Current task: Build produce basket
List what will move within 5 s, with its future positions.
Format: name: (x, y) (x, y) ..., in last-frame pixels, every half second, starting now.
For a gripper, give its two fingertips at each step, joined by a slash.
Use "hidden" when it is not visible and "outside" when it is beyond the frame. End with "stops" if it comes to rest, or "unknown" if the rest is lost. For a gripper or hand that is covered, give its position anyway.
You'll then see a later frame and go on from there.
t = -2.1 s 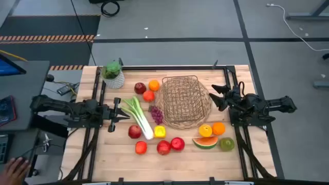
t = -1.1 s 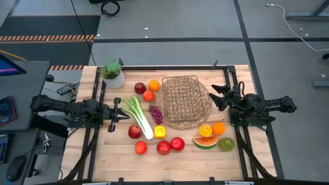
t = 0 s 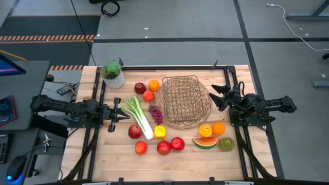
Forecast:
robot's left gripper: (130, 117)/(130, 118) (130, 117)/(130, 118) (130, 117)/(130, 118) (117, 97)/(117, 98) (114, 94)/(114, 94) (117, 91)/(117, 91) (115, 90)/(115, 90) stops
robot's right gripper: (209, 93)/(211, 85) (212, 92)/(212, 85) (223, 111)/(215, 98) (215, 106)/(210, 94) (205, 112)/(204, 103) (204, 119)/(205, 108) (209, 128)/(211, 117) (209, 136)/(211, 124) (207, 136)/(209, 124) (205, 133)/(208, 123) (206, 131)/(207, 125)

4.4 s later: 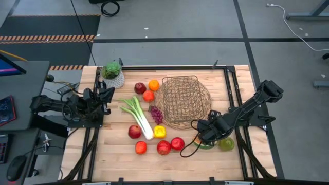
yellow pear: hidden hidden hidden hidden hidden (192, 124) (187, 113) (180, 101) (183, 92) stops
robot's right gripper: (205, 133)/(208, 122) (206, 131)/(208, 125) (207, 129)/(207, 127) (208, 127)/(208, 127) (207, 128)/(207, 128) (201, 127)/(201, 127) (190, 109)/(190, 109) (182, 98)/(182, 98) (185, 85)/(185, 85) (186, 86)/(186, 86) (187, 84)/(187, 83)

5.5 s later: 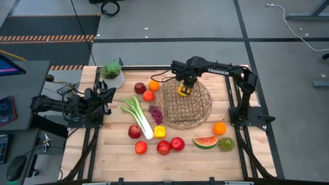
robot's right gripper: (189, 85)/(191, 82) (198, 86)/(200, 81) (212, 105)/(214, 100) (221, 124)/(224, 119) (227, 138)/(230, 132) (226, 146)/(229, 140) (226, 146)/(229, 140) (229, 146)/(232, 141) (229, 145)/(231, 141) (231, 144)/(231, 143) (234, 141)/(234, 141)

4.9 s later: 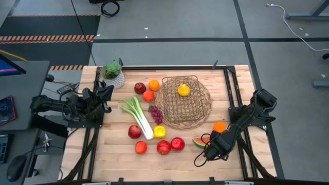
green pear: hidden hidden (203, 138) (195, 124) (188, 110) (185, 101) (186, 101) (184, 102) stops
robot's right gripper: (233, 143)/(233, 143) (228, 140)/(228, 140) (211, 133)/(211, 132) (198, 110)/(198, 109) (190, 99)/(190, 99) (190, 96)/(190, 96) (190, 94)/(191, 91) (189, 99)/(191, 92) (190, 106)/(192, 98) (202, 118)/(204, 111) (214, 122)/(217, 114)

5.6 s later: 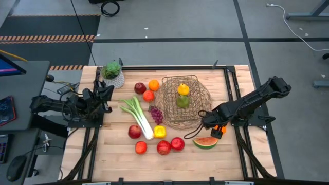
orange: (220, 128) (220, 129) (220, 130) (214, 126) (206, 120) (197, 115) (194, 112) (191, 109) (190, 111) stops
robot's right gripper: (217, 132)/(221, 121) (218, 132)/(223, 121) (217, 137)/(221, 126) (217, 137)/(221, 127) (211, 134)/(214, 123) (196, 122)/(197, 110) (185, 114)/(188, 104) (186, 114)/(191, 106) (188, 117)/(191, 106) stops

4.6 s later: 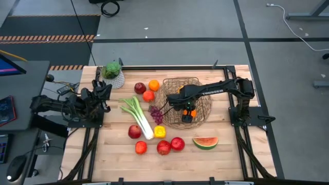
red apple: (177, 144) (177, 144) (177, 144) (177, 144) hidden (177, 144) (177, 144) (177, 143) (178, 144) hidden (176, 125)
red pomegranate: (163, 147) (163, 147) (163, 147) (163, 147) (163, 147) (163, 147) (163, 148) (163, 149) (165, 150) (170, 148) (171, 149)
robot's right gripper: (188, 119)/(191, 107) (187, 116)/(189, 103) (171, 130)/(169, 115) (170, 150)/(168, 135) (171, 156)/(172, 140) (176, 153)/(176, 138) (178, 151)/(179, 137) (178, 151)/(178, 137) (179, 151)/(180, 137) (178, 145)/(179, 131) (174, 122)/(177, 108)

